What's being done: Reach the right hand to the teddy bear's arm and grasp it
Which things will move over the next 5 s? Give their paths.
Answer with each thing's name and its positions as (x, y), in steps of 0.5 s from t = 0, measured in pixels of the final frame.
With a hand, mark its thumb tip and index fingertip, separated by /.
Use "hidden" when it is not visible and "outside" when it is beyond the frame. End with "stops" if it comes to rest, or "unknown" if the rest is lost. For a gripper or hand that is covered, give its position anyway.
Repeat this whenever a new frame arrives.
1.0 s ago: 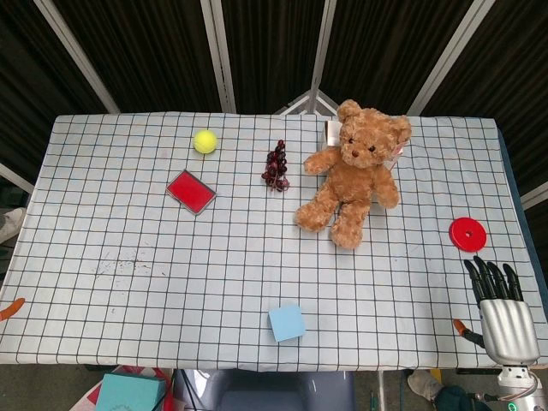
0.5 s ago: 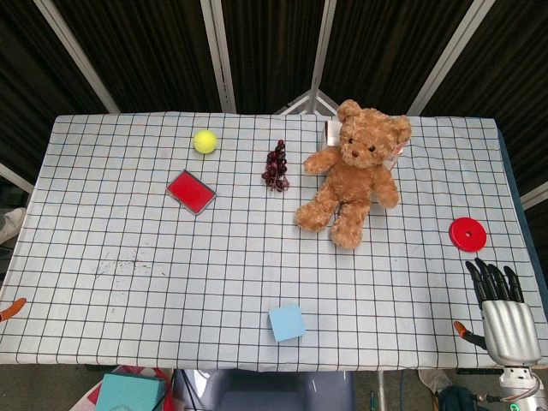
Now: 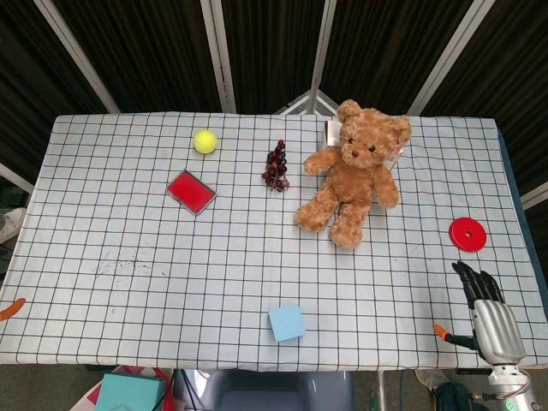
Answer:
right robot hand: (434, 325)/(453, 264) (416, 272)/(444, 222) (410, 219)/(434, 188) (387, 209)/(404, 183) (377, 201)/(391, 182) (378, 198)/(392, 184) (378, 198)/(392, 185) (376, 199)/(389, 186) stops
left robot hand: (24, 299)/(0, 247) (21, 297)/(0, 245) (14, 295)/(0, 243) (12, 293)/(0, 242) stops

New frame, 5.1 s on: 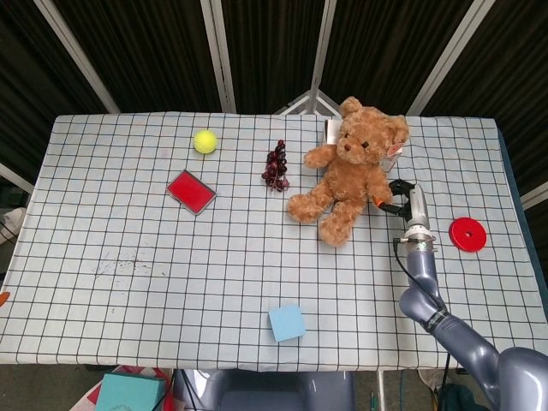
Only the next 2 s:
right robot hand: (374, 199)/(386, 185) (375, 202)/(391, 185) (386, 202)/(409, 173) (419, 230)/(441, 194) (445, 264)/(463, 221)

